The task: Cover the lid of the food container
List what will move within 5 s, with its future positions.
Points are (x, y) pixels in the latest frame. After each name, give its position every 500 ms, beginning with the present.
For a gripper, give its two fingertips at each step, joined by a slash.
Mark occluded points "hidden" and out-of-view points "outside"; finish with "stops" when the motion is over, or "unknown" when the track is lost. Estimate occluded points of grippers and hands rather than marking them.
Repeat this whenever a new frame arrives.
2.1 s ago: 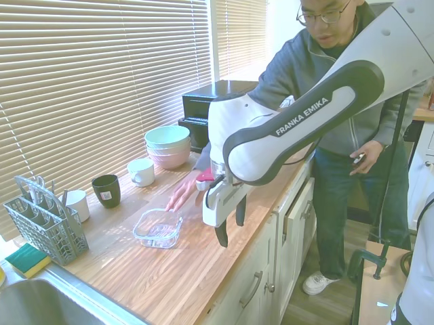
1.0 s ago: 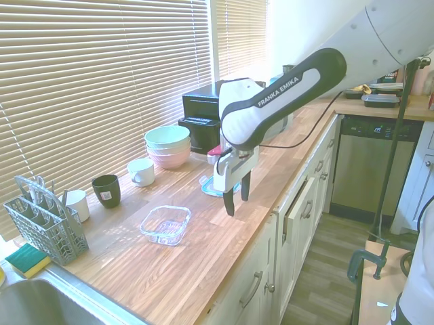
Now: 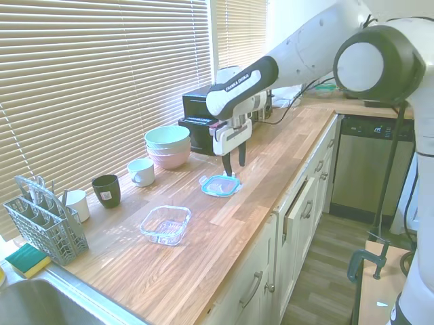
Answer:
clear lid with blue rim: (220, 186) (220, 186) (220, 186) (220, 186) (220, 186) (220, 186) (219, 186) (219, 187) (218, 187) (215, 186) (209, 185)
robot gripper: (230, 176)/(242, 166) (224, 173)/(237, 164) (224, 172)/(237, 165) (223, 176)/(236, 170) (222, 179)/(235, 174) (221, 179)/(233, 175) (220, 180)/(231, 175) (221, 180)/(229, 176) (223, 179)/(226, 177) (223, 180)/(225, 178) (217, 172)/(220, 170)

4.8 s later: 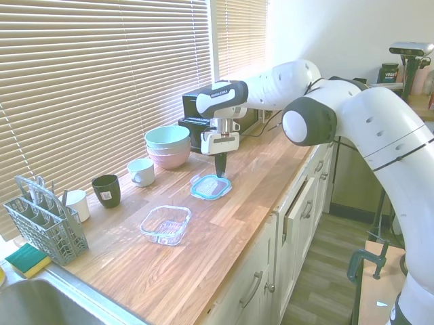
clear lid with blue rim: (210, 187) (207, 180) (210, 167) (196, 168) (185, 175) (183, 178) (178, 182) (179, 182) (175, 186) (169, 191) (164, 201)
robot gripper: (219, 177)/(222, 175) (214, 163)/(217, 162) (208, 149)/(211, 148) (193, 150)/(196, 149) (182, 156)/(184, 154) (178, 160)/(180, 158) (174, 165)/(176, 163) (174, 165)/(176, 163) (170, 169)/(172, 167) (162, 177)/(164, 175) (153, 197)/(155, 195)

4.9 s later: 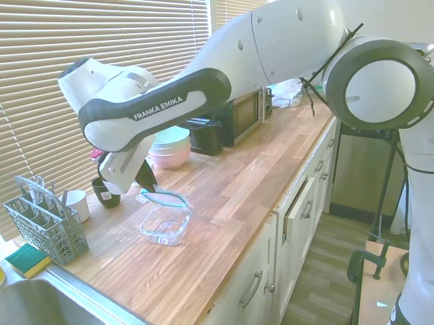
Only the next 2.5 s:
clear lid with blue rim: (164, 199) (166, 214) (166, 218) (168, 216) (170, 213) (172, 210)
clear glass food container: (165, 225) (165, 225) (165, 225) (168, 223) (170, 220) (172, 217)
robot gripper: (153, 192)/(155, 190) (149, 227)/(152, 223) (152, 235)/(155, 230) (154, 232)/(158, 225) (156, 228)/(160, 218) (157, 225)/(163, 211)

